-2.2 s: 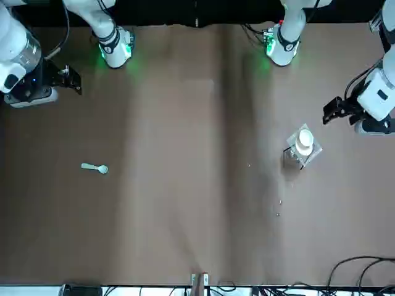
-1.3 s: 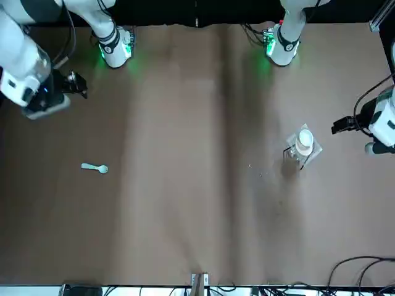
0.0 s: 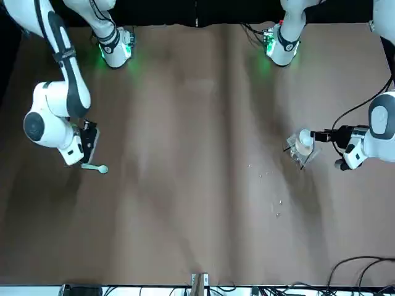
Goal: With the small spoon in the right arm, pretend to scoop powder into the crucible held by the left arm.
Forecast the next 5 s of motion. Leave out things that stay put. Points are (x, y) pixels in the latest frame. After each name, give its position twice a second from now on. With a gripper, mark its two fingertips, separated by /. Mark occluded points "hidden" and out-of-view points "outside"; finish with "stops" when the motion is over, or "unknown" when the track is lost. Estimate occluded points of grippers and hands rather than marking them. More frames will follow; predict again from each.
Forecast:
small pale green spoon: (95, 168) (95, 168) (95, 168) (95, 168) (95, 168) (98, 164) (118, 150) (148, 135) (172, 126) (182, 130) (177, 141)
small white crucible: (305, 138) (305, 138) (305, 138) (304, 138) (304, 139) (303, 140) (302, 140) (302, 140) (302, 141) (292, 144) (260, 150)
left gripper: (96, 131)/(91, 126) (90, 151)/(89, 144) (88, 161)/(88, 154) (88, 167)/(88, 161) (87, 169)/(88, 165) (92, 163)/(93, 160) (113, 148)/(115, 145) (145, 131)/(146, 128) (172, 122)/(172, 119) (183, 128)/(183, 125) (179, 138)/(179, 135)
right gripper: (310, 137)/(310, 132) (308, 137)/(308, 132) (307, 138)/(307, 133) (306, 138)/(306, 133) (306, 139)/(306, 135) (306, 140)/(306, 136) (305, 140)/(305, 136) (305, 140)/(305, 137) (306, 142)/(306, 138) (295, 145)/(295, 141) (264, 150)/(264, 146)

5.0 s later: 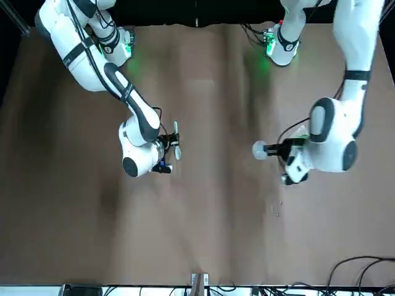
small pale green spoon: (177, 141) (173, 145) (170, 149) (191, 133) (201, 128) (203, 130) (198, 135) (169, 138) (139, 149) (108, 160) (97, 171)
small white crucible: (260, 150) (239, 158) (218, 165) (205, 158) (201, 157) (201, 157) (202, 159) (215, 164) (249, 159) (285, 153) (299, 147)
left gripper: (179, 138)/(179, 135) (176, 139)/(176, 136) (172, 139)/(172, 136) (195, 123)/(195, 120) (204, 122)/(204, 119) (206, 125)/(206, 122) (201, 129)/(201, 126) (171, 134)/(170, 131) (137, 145)/(137, 142) (103, 156)/(105, 154) (91, 169)/(92, 166)
right gripper: (264, 150)/(264, 146) (243, 157)/(243, 154) (222, 165)/(222, 161) (209, 157)/(208, 153) (204, 154)/(204, 151) (204, 155)/(204, 151) (206, 156)/(205, 153) (219, 164)/(219, 160) (253, 159)/(252, 155) (288, 153)/(287, 149) (301, 148)/(300, 144)

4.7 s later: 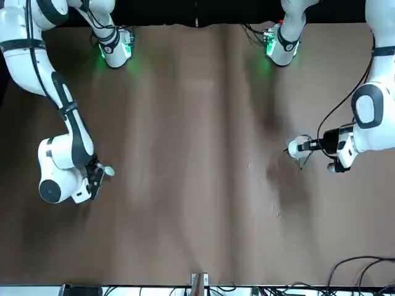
small pale green spoon: (102, 168) (94, 173) stops
small white crucible: (296, 149) (301, 145) stops
left gripper: (96, 165)/(98, 163) (87, 172)/(88, 169) (87, 174)/(88, 171) (85, 168)/(86, 163) (83, 163)/(84, 156) (81, 157)/(81, 148) (80, 147)/(81, 142) (82, 137)/(82, 131) (86, 125)/(85, 119) (83, 118)/(82, 112) (76, 109)/(76, 103)
right gripper: (298, 150)/(297, 146) (303, 146)/(303, 142) (305, 143)/(305, 139) (307, 144)/(306, 140) (308, 145)/(307, 140) (310, 145)/(308, 139) (314, 131)/(312, 125) (312, 127)/(310, 121) (310, 123)/(308, 117) stops

